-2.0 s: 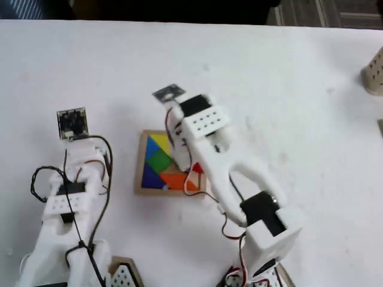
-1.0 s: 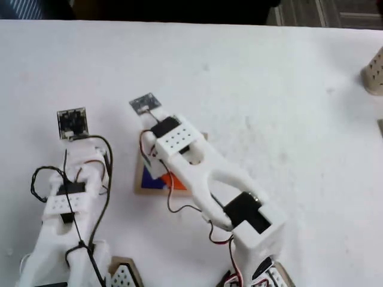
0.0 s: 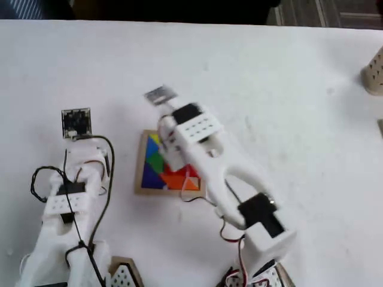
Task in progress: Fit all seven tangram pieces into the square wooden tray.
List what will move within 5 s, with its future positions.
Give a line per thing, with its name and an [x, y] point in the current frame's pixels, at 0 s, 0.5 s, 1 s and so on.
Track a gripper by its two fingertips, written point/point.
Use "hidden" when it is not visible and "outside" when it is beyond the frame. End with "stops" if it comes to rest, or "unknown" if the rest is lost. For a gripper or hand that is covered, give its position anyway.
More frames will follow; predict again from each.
red triangle tangram piece: [181, 163] [181, 163] [181, 163] [181, 163] [181, 162] [182, 160] [169, 170] [170, 172] [173, 174] [176, 176] [181, 177]
left gripper: [92, 164]/[100, 164] [104, 172]/[113, 173] [127, 176]/[135, 180] [167, 165]/[175, 170] [180, 163]/[187, 168] [187, 162]/[193, 167] [183, 170]/[190, 176] [141, 158]/[148, 161] [147, 160]/[155, 163] [154, 161]/[162, 165] [162, 166]/[169, 170]
right gripper: [175, 163]/[188, 153] [211, 163]/[224, 157] [236, 158]/[251, 156] [236, 158]/[251, 156] [235, 160]/[249, 158] [234, 161]/[246, 160] stops

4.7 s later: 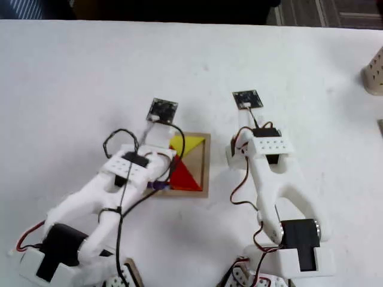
red triangle tangram piece: [178, 176] [183, 177] [189, 178] [194, 179] [195, 171] [195, 169] [195, 168] [195, 167] [195, 165] stops
left gripper: [157, 162]/[165, 166] [165, 169]/[172, 173] [173, 176]/[180, 181] [181, 183]/[188, 189] [183, 172]/[189, 177] [183, 168]/[190, 174] [183, 167]/[189, 172] [183, 168]/[190, 173] [185, 168]/[191, 174] [183, 163]/[190, 168] [176, 161]/[184, 166]
right gripper: [233, 161]/[245, 159] [233, 161]/[245, 159] [233, 161]/[245, 159] [233, 161]/[245, 159] [233, 161]/[245, 159] [233, 161]/[245, 159] [235, 161]/[247, 159] [246, 158]/[256, 157] [258, 154]/[267, 154] stops

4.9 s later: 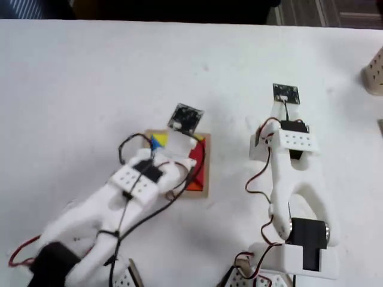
left gripper: [177, 161]/[184, 166] [176, 162]/[183, 166] [175, 162]/[183, 166] [167, 168]/[174, 171] [108, 161]/[116, 161] [87, 156]/[96, 155] [80, 154]/[88, 151] stops
right gripper: [259, 154]/[267, 154] [259, 154]/[267, 154] [259, 154]/[267, 154] [258, 154]/[267, 154] [231, 159]/[239, 157] [207, 166]/[215, 162] [186, 172]/[193, 167] [179, 172]/[186, 167] [175, 171]/[182, 165] [178, 170]/[185, 164] [181, 171]/[189, 165]

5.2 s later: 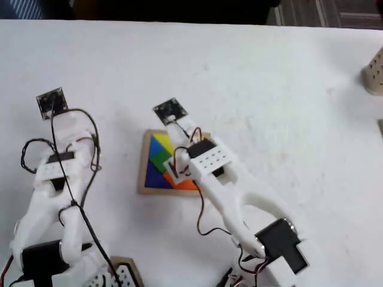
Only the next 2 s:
left gripper: [80, 153]/[88, 151] [86, 163]/[94, 161] [92, 172]/[100, 172] [94, 186]/[103, 186] [95, 197]/[104, 198]
right gripper: [182, 172]/[189, 166] [211, 176]/[219, 173] [241, 181]/[249, 179] [253, 190]/[262, 190] [251, 201]/[260, 200]

